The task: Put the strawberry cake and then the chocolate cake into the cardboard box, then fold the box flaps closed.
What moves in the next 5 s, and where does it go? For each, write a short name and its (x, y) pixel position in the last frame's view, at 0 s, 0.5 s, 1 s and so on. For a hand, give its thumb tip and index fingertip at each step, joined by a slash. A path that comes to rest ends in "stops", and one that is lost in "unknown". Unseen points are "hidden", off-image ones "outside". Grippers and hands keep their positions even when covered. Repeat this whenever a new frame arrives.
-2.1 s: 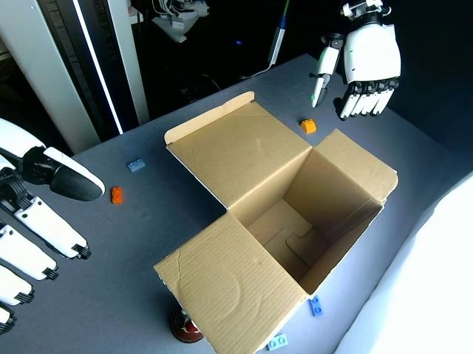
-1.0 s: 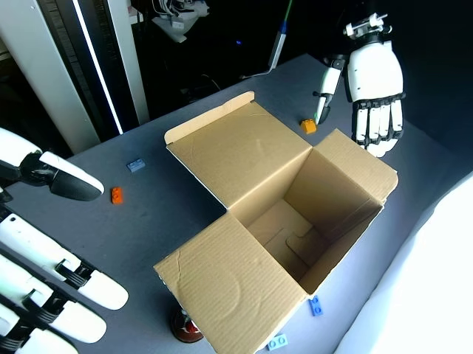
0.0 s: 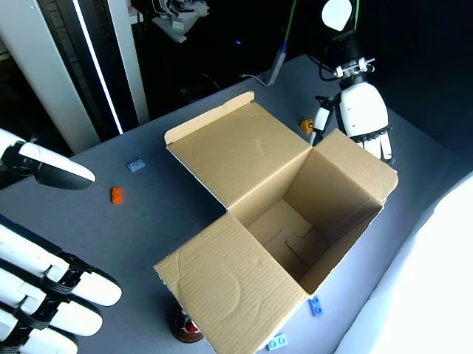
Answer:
left robot hand: (93, 180)/(119, 295) (95, 180)/(121, 293) (95, 180)/(122, 291) (96, 180)/(123, 291) (95, 181)/(122, 293) (96, 180)/(123, 289) (96, 181)/(123, 290) (95, 182)/(123, 289) (97, 181)/(125, 287) stops
right robot hand: (312, 147)/(361, 173) (313, 161)/(356, 183) (314, 171)/(352, 190) (316, 175)/(349, 192) (317, 179)/(342, 195) (322, 180)/(341, 193) (324, 180)/(340, 191) (326, 178)/(341, 189) (332, 166)/(351, 180) (345, 150)/(369, 168) (356, 144)/(382, 162)

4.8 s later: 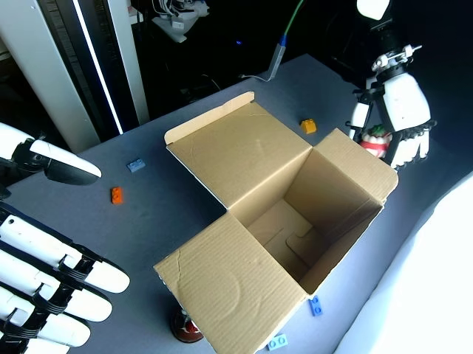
strawberry cake: (375, 145) (390, 135) (405, 125) (420, 110) (377, 114) (346, 125) (320, 146) (305, 164) (294, 190) (282, 216) (278, 234)
left robot hand: (99, 176)/(127, 284) (98, 177)/(126, 285) (98, 178)/(125, 286) (98, 178)/(126, 286) (98, 178)/(126, 286) (100, 177)/(128, 285) (97, 178)/(125, 287) (99, 175)/(127, 287) (104, 174)/(133, 282) (108, 173)/(139, 278) (111, 173)/(142, 277)
right robot hand: (351, 146)/(378, 165) (362, 142)/(390, 158) (374, 137)/(402, 151) (384, 128)/(415, 139) (345, 131)/(369, 145) (320, 141)/(338, 153) (299, 158)/(310, 174) (288, 172)/(295, 192) (284, 176)/(298, 210) (281, 179)/(300, 229) (280, 180)/(307, 244)

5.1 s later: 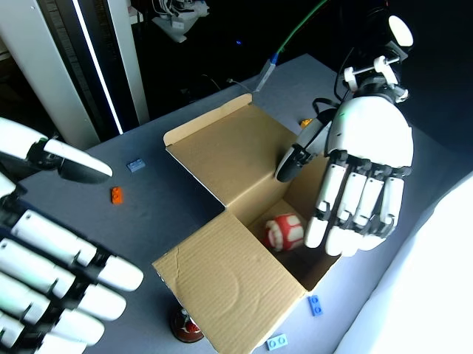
strawberry cake: (283, 232) (267, 228) stops
chocolate cake: (188, 324) (188, 324) (188, 324) (188, 324) (188, 324) (188, 324) (188, 324) (188, 323) (190, 318) (181, 312) (161, 324)
left robot hand: (110, 174)/(140, 280) (100, 232)/(118, 347) (91, 251)/(115, 353) (111, 278)/(141, 353) (146, 288)/(173, 353) (165, 293)/(196, 353) (183, 285)/(222, 353) (185, 284)/(219, 348) (184, 289)/(210, 342) (177, 292)/(197, 335) (163, 306)/(179, 347)
right robot hand: (281, 179)/(311, 245) (312, 174)/(380, 245) (350, 156)/(442, 214) (353, 138)/(430, 193) (343, 126)/(405, 176) (348, 128)/(410, 173) (344, 130)/(398, 174) (337, 127)/(387, 167) (328, 123)/(370, 156) (319, 117)/(360, 150) (324, 114)/(363, 150)

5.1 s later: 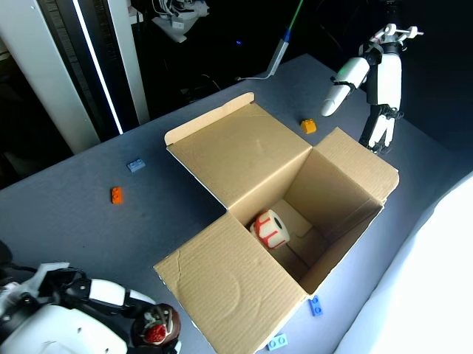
strawberry cake: (269, 230) (269, 230) (269, 230) (269, 230) hidden hidden hidden hidden hidden hidden (279, 234)
chocolate cake: (157, 327) (138, 343) (159, 318) (220, 237) (280, 201) (292, 211) (297, 206) hidden hidden hidden (305, 239)
left robot hand: (160, 308)/(176, 350) (139, 321)/(155, 353) (156, 292)/(184, 337) (204, 218)/(251, 263) (255, 184)/(318, 224) (274, 195)/(331, 231) (281, 192)/(340, 225) (285, 193)/(348, 236) (285, 190)/(360, 260) (285, 186)/(372, 284) (255, 207)/(337, 321)
right robot hand: (325, 114)/(364, 150) (322, 113)/(361, 148) (325, 111)/(361, 149) (321, 111)/(358, 147) (320, 110)/(358, 147) (322, 111)/(358, 147) (326, 112)/(360, 148) (330, 107)/(361, 150) (335, 96)/(361, 153) (341, 84)/(362, 155) (341, 62)/(355, 156)

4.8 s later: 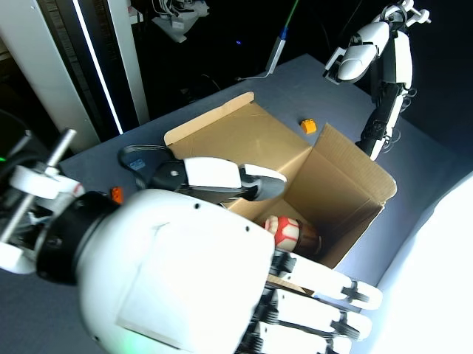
cardboard box: (275, 220) (273, 221) (272, 221) (272, 221) (272, 221) (272, 221) (272, 221) (276, 211) (279, 205) (279, 204) (281, 207)
left robot hand: (285, 184)/(380, 299) (211, 242)/(273, 353) (136, 294)/(166, 353) (103, 308)/(129, 353) (130, 281)/(162, 339) (158, 254)/(195, 325) (188, 237)/(223, 317) (216, 214)/(267, 286) (237, 197)/(295, 257) (245, 186)/(300, 229) (245, 176)/(306, 215)
right robot hand: (344, 77)/(362, 157) (335, 38)/(344, 153) (332, 38)/(337, 157) (300, 63)/(309, 163) (288, 73)/(302, 168) (276, 82)/(294, 172) (291, 76)/(312, 171) (308, 79)/(329, 169) (322, 83)/(342, 168) (333, 88)/(352, 167) (327, 93)/(344, 162)

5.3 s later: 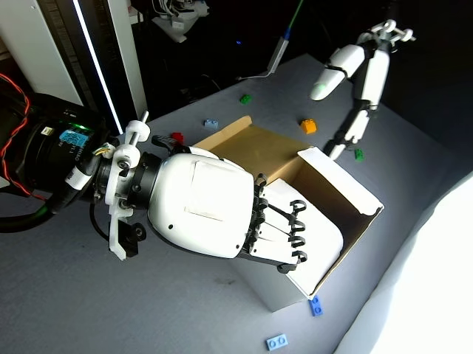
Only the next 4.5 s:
cardboard box: (285, 211) (279, 203) (279, 203) (279, 203) (278, 200) (280, 196) (288, 192) (297, 204) (302, 226) (303, 225)
left robot hand: (240, 170)/(310, 215) (244, 168)/(315, 215) (201, 226)/(251, 278) (159, 283)/(187, 341) (142, 291)/(166, 353) (134, 286)/(161, 353) (133, 278)/(169, 353) (133, 276)/(170, 353) (133, 271)/(177, 353) (135, 270)/(180, 353)
right robot hand: (313, 97)/(327, 157) (307, 97)/(319, 153) (290, 90)/(302, 142) (272, 83)/(286, 132) (263, 74)/(279, 125) (263, 61)/(283, 121) (282, 41)/(309, 122) (296, 27)/(322, 127) (325, 11)/(335, 138) (310, 55)/(343, 165)

